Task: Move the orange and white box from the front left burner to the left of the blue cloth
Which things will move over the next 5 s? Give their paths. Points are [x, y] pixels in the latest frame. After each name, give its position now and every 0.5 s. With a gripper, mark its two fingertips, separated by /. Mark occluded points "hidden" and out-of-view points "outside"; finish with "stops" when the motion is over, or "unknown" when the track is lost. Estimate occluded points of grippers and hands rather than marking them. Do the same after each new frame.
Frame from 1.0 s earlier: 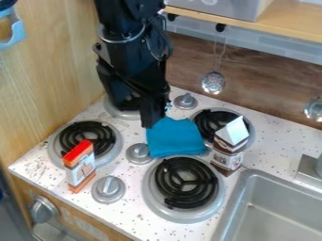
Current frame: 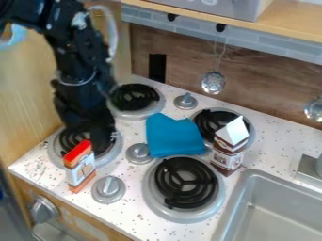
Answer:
orange and white box: [80, 167] [80, 167] [81, 165] [88, 165] [90, 163] [101, 150] [118, 131] [131, 116] [129, 117] [130, 116] [131, 115]
black robot gripper: [74, 132]/[102, 153] [69, 147]/[92, 162] [69, 152]/[93, 169] [76, 164]/[92, 175] [81, 166]/[90, 174] [92, 153]/[102, 159] [108, 133]/[120, 138] [121, 117]/[134, 121] [120, 119]/[133, 122] [120, 118]/[135, 121] [114, 118]/[139, 122]

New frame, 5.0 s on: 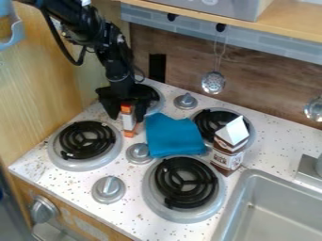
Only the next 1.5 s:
black robot gripper: [114, 118]/[139, 122] [111, 109]/[137, 113] [102, 102]/[130, 107] [85, 109]/[114, 116]

